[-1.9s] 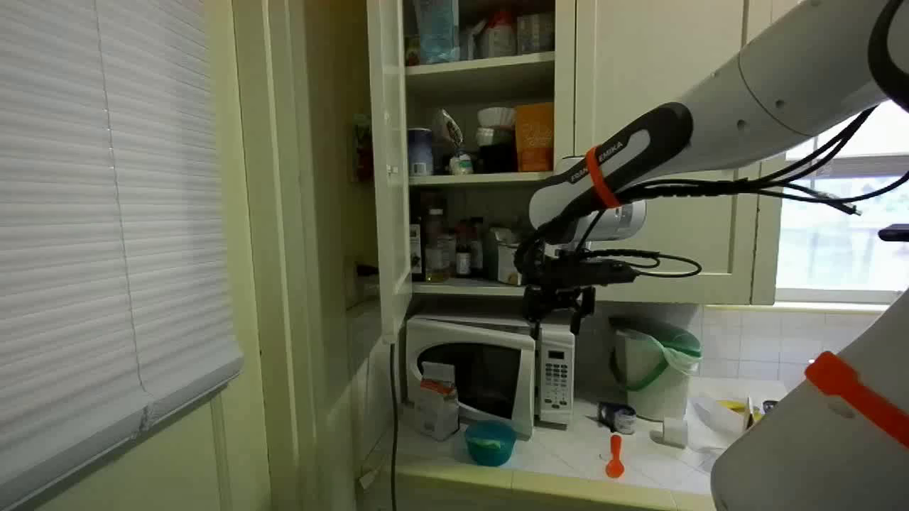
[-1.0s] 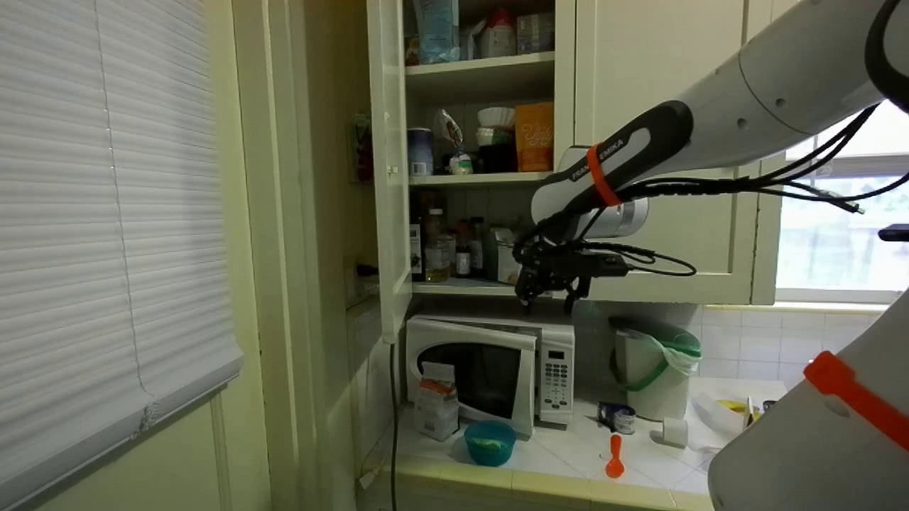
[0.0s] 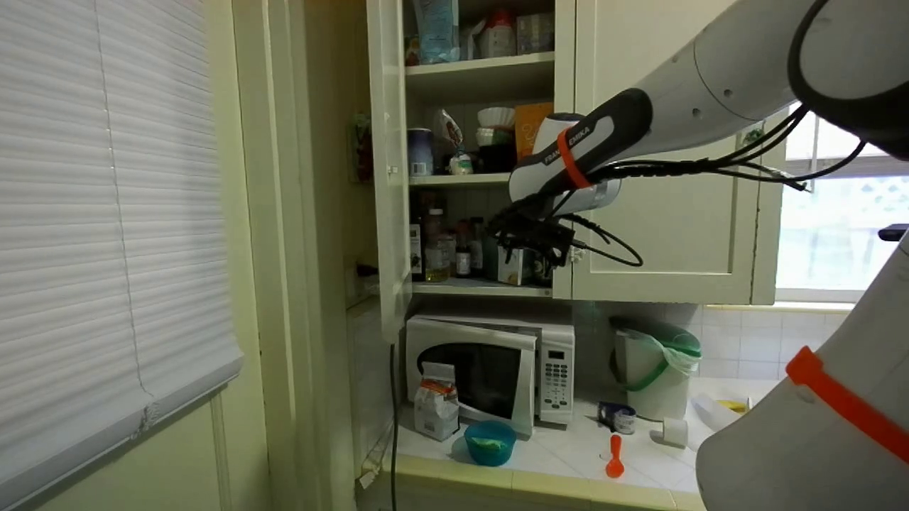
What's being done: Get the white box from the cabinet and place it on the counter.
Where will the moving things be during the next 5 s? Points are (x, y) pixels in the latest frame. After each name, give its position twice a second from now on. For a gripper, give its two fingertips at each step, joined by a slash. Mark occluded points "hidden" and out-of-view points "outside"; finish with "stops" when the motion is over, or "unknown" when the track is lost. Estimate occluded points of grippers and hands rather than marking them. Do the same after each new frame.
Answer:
gripper: (546, 275)/(510, 263) (543, 273)/(508, 259) (532, 267)/(507, 246) (532, 268)/(513, 245) (536, 265)/(518, 243) (535, 266)/(517, 244) (538, 265)/(524, 242) (536, 265)/(526, 243) (531, 259)/(525, 246) (528, 255)/(525, 247) (531, 265)/(520, 246)

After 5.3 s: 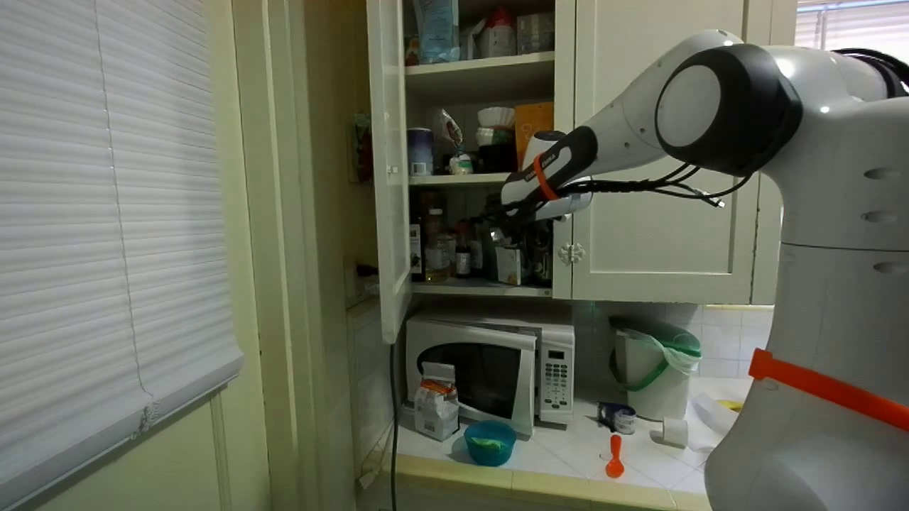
gripper: (529, 268)/(517, 246) (528, 267)/(516, 244) (532, 266)/(519, 243) (538, 267)/(526, 244) (538, 271)/(526, 248) (537, 268)/(525, 244) (537, 269)/(526, 245) (538, 270)/(527, 247) (536, 272)/(525, 251) (531, 272)/(524, 259) (526, 267)/(525, 266)

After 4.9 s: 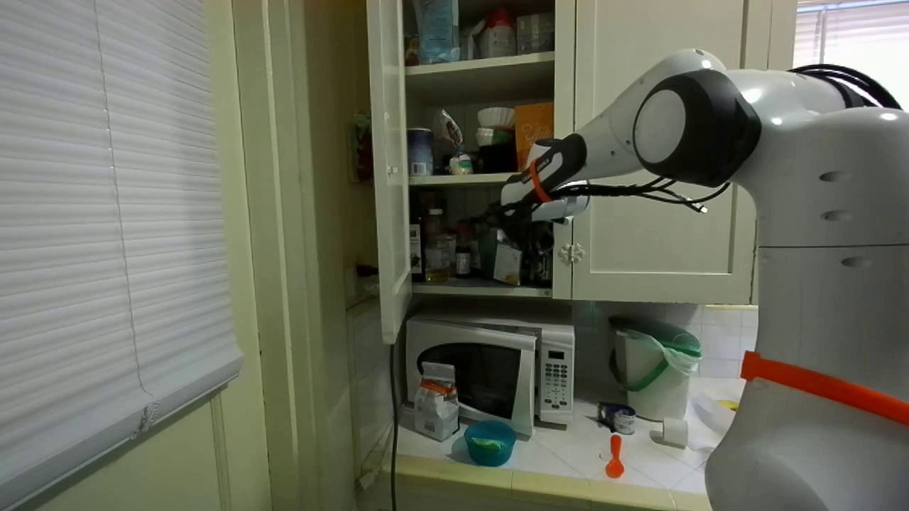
white and green box: (508, 260) (508, 261) (503, 263) (501, 271) (500, 280) (502, 291) (518, 299) (560, 316) (586, 347) (607, 381) (623, 410)
gripper: (527, 268)/(524, 265) (526, 266)/(526, 266) (520, 266)/(520, 266) (515, 268)/(515, 268) (517, 277)/(517, 277) (519, 288)/(519, 288) (537, 295)/(537, 295) (577, 311)/(577, 311) (606, 344)/(606, 344) (628, 378)/(628, 378) (644, 411)/(644, 411)

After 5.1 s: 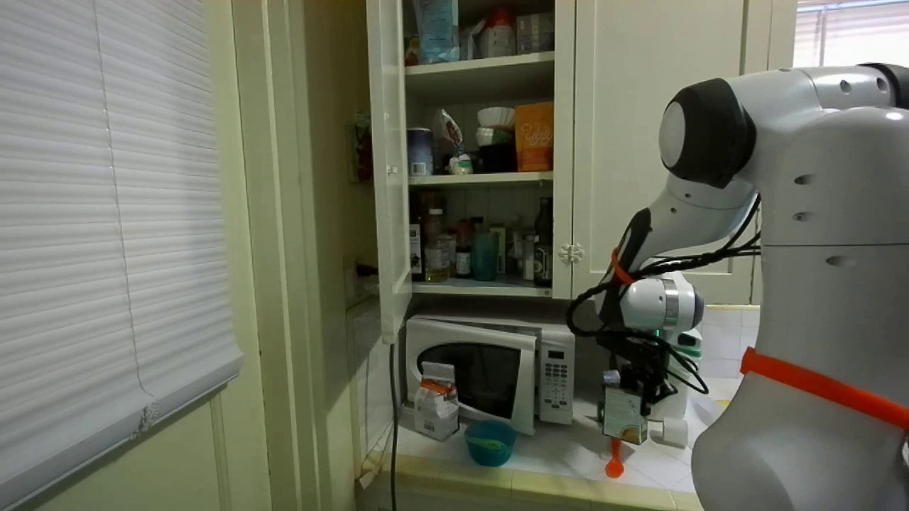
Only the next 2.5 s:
white and green box: (625, 414) (641, 436) (639, 431) (636, 425) stops
gripper: (646, 415)/(646, 415) (662, 436)/(662, 436) (664, 421)/(649, 406) (655, 379)/(622, 353) (645, 356)/(605, 337) (631, 332)/(589, 323)

